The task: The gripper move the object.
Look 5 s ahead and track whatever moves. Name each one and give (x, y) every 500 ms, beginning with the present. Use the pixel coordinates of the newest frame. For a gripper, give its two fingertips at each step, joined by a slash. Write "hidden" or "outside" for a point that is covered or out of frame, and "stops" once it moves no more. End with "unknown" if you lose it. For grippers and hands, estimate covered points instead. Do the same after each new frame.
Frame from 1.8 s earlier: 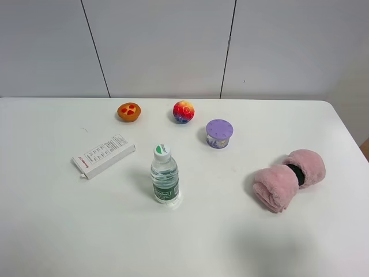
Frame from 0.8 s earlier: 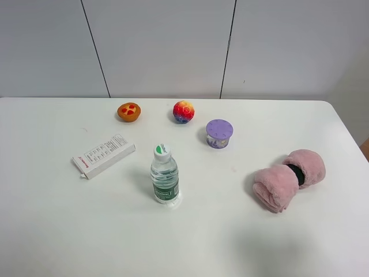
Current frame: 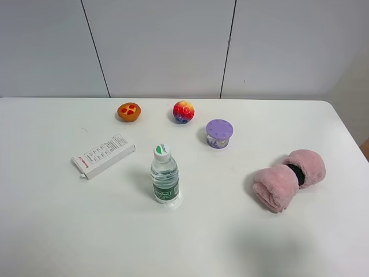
black robot gripper: outside outside outside outside (46, 115)/(39, 112) (83, 132)/(76, 128) (104, 145)/(94, 141) (112, 155)/(100, 148) (114, 162)/(102, 152) (116, 163)/(103, 153) (117, 164)/(103, 154)

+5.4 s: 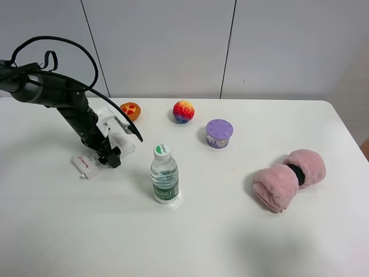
white cardboard box: (104, 156) (101, 145) (106, 101) (138, 77) (186, 102) (226, 126) (230, 142) (229, 159) (225, 165) (221, 170) (218, 174)
black robot gripper: (117, 166)/(104, 155) (113, 152)/(103, 143) (117, 111)/(107, 103) (146, 94)/(138, 85) (185, 123)/(183, 111) (220, 147)/(218, 133) (236, 152)/(221, 141) (243, 162)/(219, 153) (238, 170)/(220, 159) (234, 178)/(221, 165) (232, 182)/(223, 168)

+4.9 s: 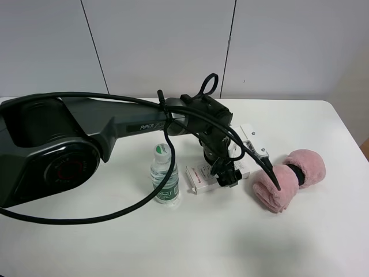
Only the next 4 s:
black robot gripper: (231, 185)/(222, 170) (228, 157)/(217, 145) (157, 60)/(145, 50) outside outside outside outside outside outside

